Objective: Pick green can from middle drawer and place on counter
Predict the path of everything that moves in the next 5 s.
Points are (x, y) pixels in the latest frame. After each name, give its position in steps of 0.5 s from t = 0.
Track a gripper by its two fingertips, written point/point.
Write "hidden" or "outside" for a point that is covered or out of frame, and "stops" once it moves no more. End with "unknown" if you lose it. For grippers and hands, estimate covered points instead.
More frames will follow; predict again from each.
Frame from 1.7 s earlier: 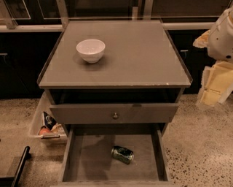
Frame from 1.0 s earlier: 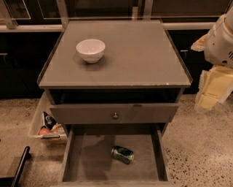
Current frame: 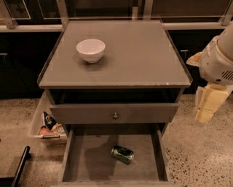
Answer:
robot gripper: (187, 62)/(199, 123) (181, 82)/(187, 140) (173, 95)/(174, 152) (166, 103)/(163, 159) (162, 108)/(159, 163) (161, 113)/(155, 166) (156, 122)/(147, 172) (149, 127)/(140, 174) (147, 128)/(138, 174) (142, 129)/(137, 173) (137, 130)/(136, 172)

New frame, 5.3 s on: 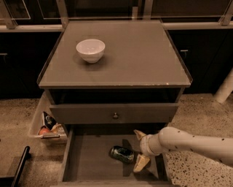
green can: (122, 155) (122, 155) (122, 155) (122, 155) (122, 155) (122, 154) (122, 152) (122, 151) (122, 149) (124, 147) (129, 144)
robot gripper: (134, 130)/(135, 171) (133, 131)/(132, 171) (131, 133)/(129, 171) (128, 134)/(123, 170) (125, 135)/(119, 169) (123, 137)/(117, 167) (119, 143)/(116, 160) (119, 143)/(116, 158) (119, 142)/(117, 155) (121, 139)/(119, 154) (125, 134)/(123, 151)

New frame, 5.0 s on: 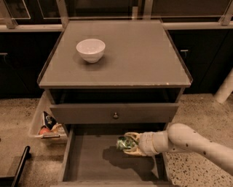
green can: (129, 144) (133, 134) (134, 131) (135, 129) (141, 118) (149, 97) (159, 61) (156, 59) (152, 57) (147, 54) (146, 58)
robot gripper: (125, 134)/(123, 151) (129, 125)/(128, 142) (130, 122)/(130, 139) (130, 119)/(130, 137) (135, 108)/(135, 128) (143, 86)/(143, 107) (153, 49)/(153, 72) (149, 47)/(149, 68) (146, 45)/(145, 64) (142, 42)/(141, 60) (142, 47)/(139, 62)

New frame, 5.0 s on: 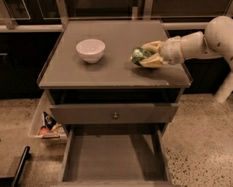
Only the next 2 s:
robot gripper: (142, 47)/(139, 62) (140, 48)/(137, 63) (140, 48)/(137, 63) (141, 48)/(139, 69) (146, 41)/(145, 80)

